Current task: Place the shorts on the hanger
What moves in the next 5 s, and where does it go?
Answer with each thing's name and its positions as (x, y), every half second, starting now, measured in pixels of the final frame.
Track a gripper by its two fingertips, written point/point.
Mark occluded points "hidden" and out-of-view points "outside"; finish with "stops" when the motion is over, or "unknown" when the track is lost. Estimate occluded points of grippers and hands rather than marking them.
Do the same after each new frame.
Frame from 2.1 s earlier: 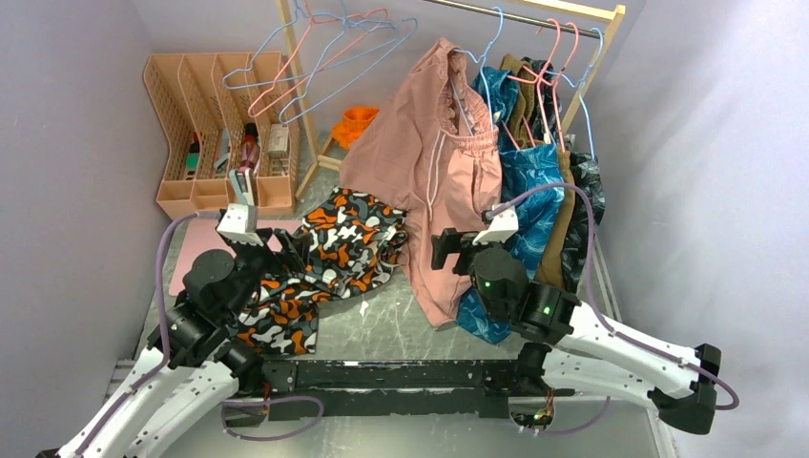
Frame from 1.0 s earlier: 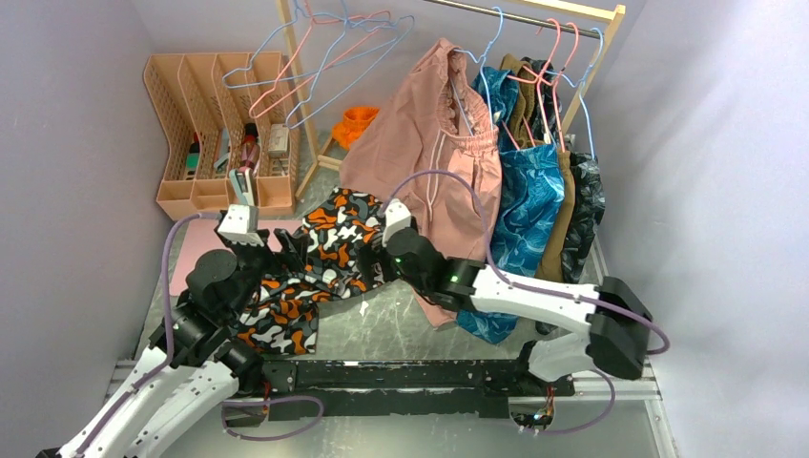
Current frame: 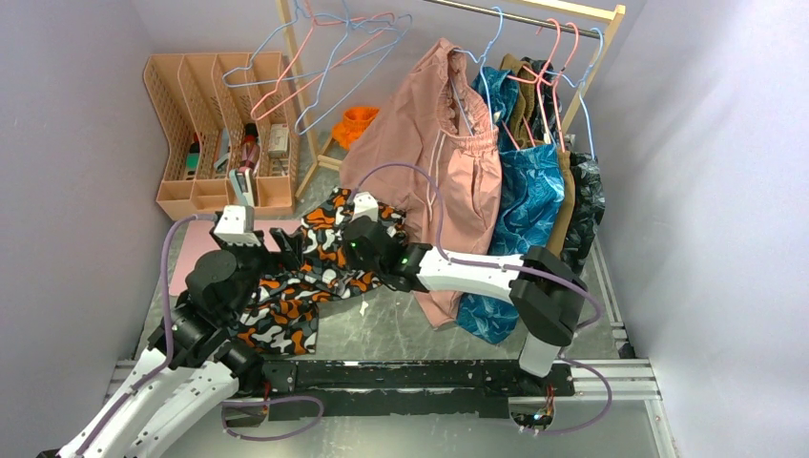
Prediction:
orange camouflage shorts: (319, 272) (324, 271) (331, 274) (334, 281) (339, 289) (335, 291) (335, 291) (335, 291) (335, 291) (339, 294) (347, 299)
robot's left gripper: (263, 231)/(301, 232) (254, 230)/(292, 230) (258, 229)/(295, 231) (248, 230)/(285, 228) (247, 224)/(283, 220) (248, 223)/(284, 221) (252, 224)/(287, 221) (248, 223)/(283, 221) (248, 223)/(283, 221) (243, 223)/(278, 220) (231, 224)/(267, 218)
robot's right gripper: (343, 250)/(349, 248) (357, 213)/(357, 213) (380, 248)/(380, 248) (417, 273)/(417, 273) (427, 288)/(446, 274) (361, 281)/(379, 268) (358, 254)/(364, 251) (322, 226)/(344, 210) (350, 253)/(357, 248) (343, 189)/(343, 189) (393, 281)/(412, 265)

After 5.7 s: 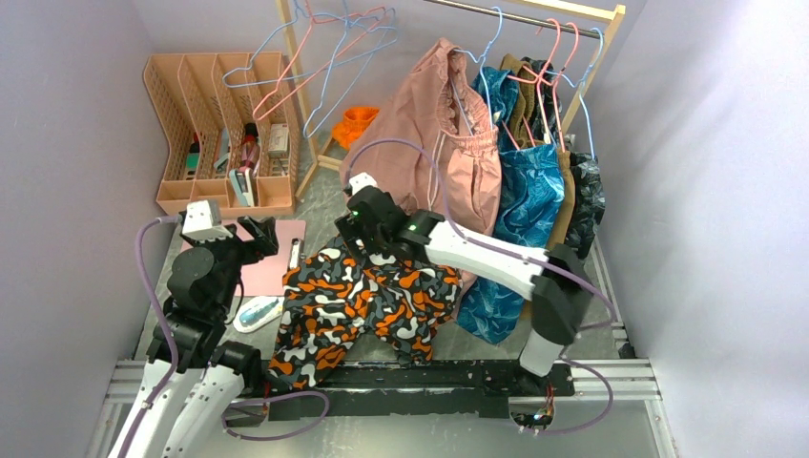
orange camouflage shorts: (358, 306) (358, 264) (359, 241) (357, 272) (357, 278) (367, 284) (370, 287) stops
robot's left gripper: (235, 224)/(270, 218) (229, 227)/(263, 220) (212, 232)/(247, 221) (226, 237)/(259, 226) (231, 237)/(264, 227) (233, 237)/(266, 227) (236, 237)/(270, 227) (235, 237)/(269, 227) (233, 237)/(266, 227) (269, 233)/(295, 228) (327, 291)/(363, 293)
robot's right gripper: (353, 247)/(381, 231) (357, 214)/(357, 214) (379, 280)/(393, 260) (364, 262)/(392, 240) (355, 252)/(367, 244) (364, 325)/(365, 324) (344, 310)/(363, 282) (339, 284)/(343, 280) (306, 337)/(318, 310) (376, 272)/(399, 258) (390, 276)/(415, 265)

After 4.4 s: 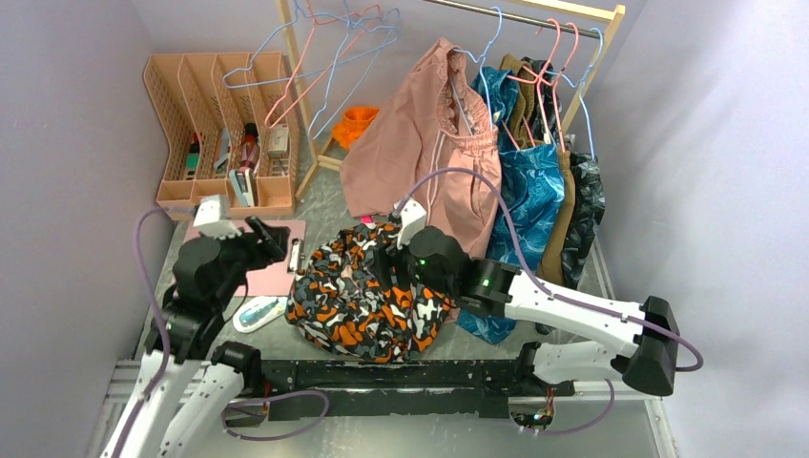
orange camouflage shorts: (370, 292) (370, 292) (370, 292) (368, 289) (363, 275) (370, 277) (373, 281) (377, 280) (370, 273) (358, 267) (360, 282)
robot's left gripper: (259, 234)/(287, 228) (326, 284)/(361, 285) (322, 310)/(334, 309) (317, 293)/(317, 293) (286, 211)/(287, 211) (306, 269)/(309, 269) (310, 274)/(315, 273) (311, 295)/(340, 291) (328, 300)/(328, 300) (270, 202)/(270, 201) (292, 273)/(292, 272)
robot's right gripper: (368, 267)/(391, 252) (390, 277)/(414, 265) (385, 278)/(410, 265) (386, 263)/(387, 263) (396, 180)/(396, 180) (426, 255)/(446, 247) (378, 291)/(397, 272) (397, 288)/(415, 272) (410, 258)/(410, 258) (404, 188)/(404, 188) (440, 253)/(454, 251)

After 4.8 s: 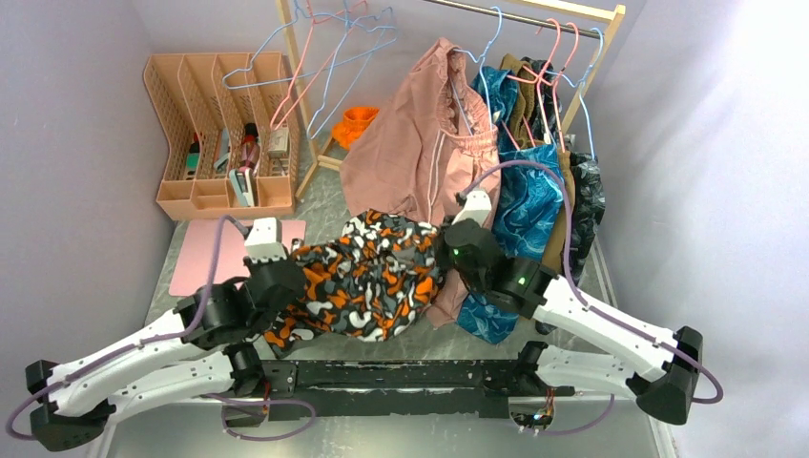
orange camouflage shorts: (358, 281) (365, 285) (365, 285) (364, 283) (355, 273) (346, 263) (341, 261) (345, 272) (349, 282) stops
robot's left gripper: (291, 260)/(292, 260) (297, 275)/(298, 275) (299, 276)/(299, 276) (299, 275)/(299, 275) (298, 275)/(298, 275) (293, 254)/(294, 254) (299, 218)/(299, 218) (293, 254)/(304, 250) (312, 240)/(345, 238) (326, 242)/(358, 241) (320, 252)/(350, 252)
robot's right gripper: (433, 238)/(435, 238) (423, 250)/(443, 245) (373, 295)/(386, 284) (387, 303)/(405, 288) (414, 292)/(420, 288) (410, 249)/(410, 249) (407, 213)/(407, 213) (428, 250)/(428, 250) stops

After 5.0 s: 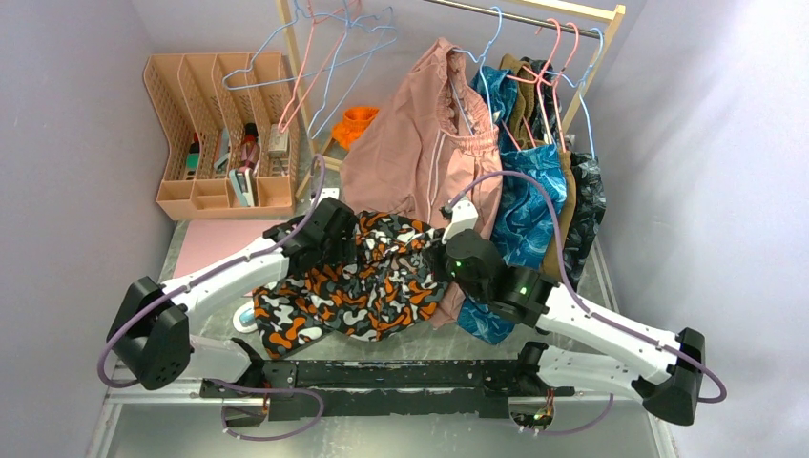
robot's left gripper: (319, 253)/(349, 253) (327, 255)/(327, 255) (257, 178)/(258, 178) (289, 279)/(309, 273) (302, 275)/(332, 271) (308, 296)/(340, 299) (310, 296)/(314, 296) (301, 275)/(302, 275) (304, 280)/(305, 280) (304, 280)/(305, 279) (303, 274)/(303, 274)
robot's right gripper: (425, 250)/(425, 250) (427, 250)/(427, 250) (439, 194)/(439, 194) (437, 275)/(437, 275) (435, 274)/(435, 274) (434, 273)/(434, 273) (436, 272)/(436, 272) (423, 288)/(434, 284) (411, 283)/(432, 275) (406, 310)/(426, 294) (423, 291)/(424, 291)

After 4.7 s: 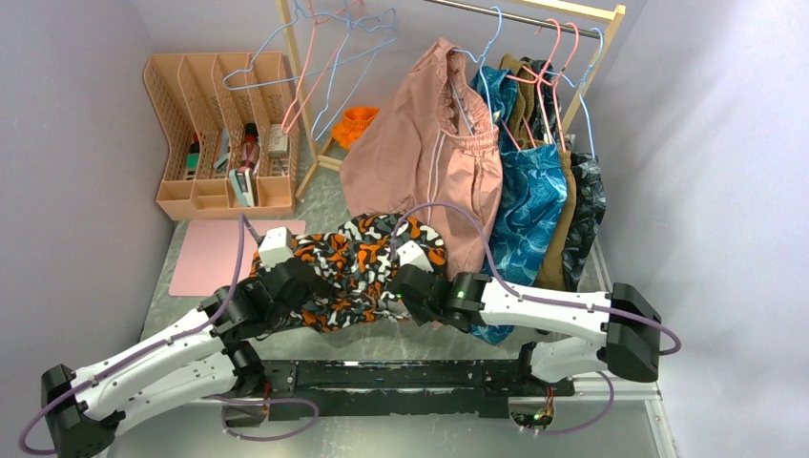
orange camouflage shorts: (350, 275) (344, 271) (341, 272) (336, 272) (341, 254) (343, 254) (343, 246) (349, 232) (357, 259) (360, 266) (362, 266)
robot's left gripper: (304, 280)/(305, 280) (295, 256)/(296, 256) (258, 243)/(259, 243) (260, 246)/(260, 246) (237, 201)/(237, 201) (202, 149)/(203, 150) (284, 130)/(284, 130) (279, 217)/(280, 217) (312, 279)/(312, 279) (310, 282)/(311, 282) (307, 285)/(308, 285)
robot's right gripper: (417, 307)/(432, 297) (417, 261)/(417, 261) (440, 221)/(440, 221) (431, 230)/(431, 230) (462, 188)/(462, 188) (485, 140)/(485, 140) (402, 133)/(402, 133) (425, 208)/(425, 208) (415, 288)/(418, 286) (371, 289)/(386, 272) (361, 318)/(376, 300)

